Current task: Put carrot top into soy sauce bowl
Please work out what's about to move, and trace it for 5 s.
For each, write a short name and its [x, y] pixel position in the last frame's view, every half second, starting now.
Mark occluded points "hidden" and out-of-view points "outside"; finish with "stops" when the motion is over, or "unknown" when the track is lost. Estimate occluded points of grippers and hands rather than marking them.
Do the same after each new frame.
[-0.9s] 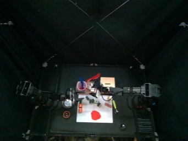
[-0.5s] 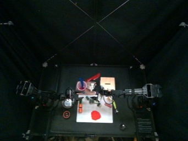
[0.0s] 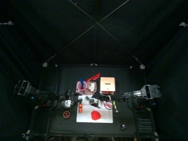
robot's left gripper: [79, 98] [77, 100] [77, 101] [78, 100] [80, 100] [81, 99] [83, 97] [80, 93] [77, 98] [80, 100] [81, 102]
robot's right gripper: [93, 101] [90, 103] [90, 103] [91, 103] [91, 102] [91, 102] [91, 102] [95, 101] [97, 100] [98, 99] [99, 99]

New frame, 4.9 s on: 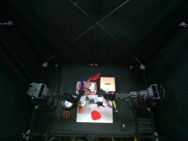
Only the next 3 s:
toy carrot top with green leaves: [80, 104] [80, 104] [80, 102] [73, 102] [67, 102] stops
robot's left gripper: [81, 102] [81, 102] [80, 100] [72, 98] [68, 99] [68, 99] [71, 98]

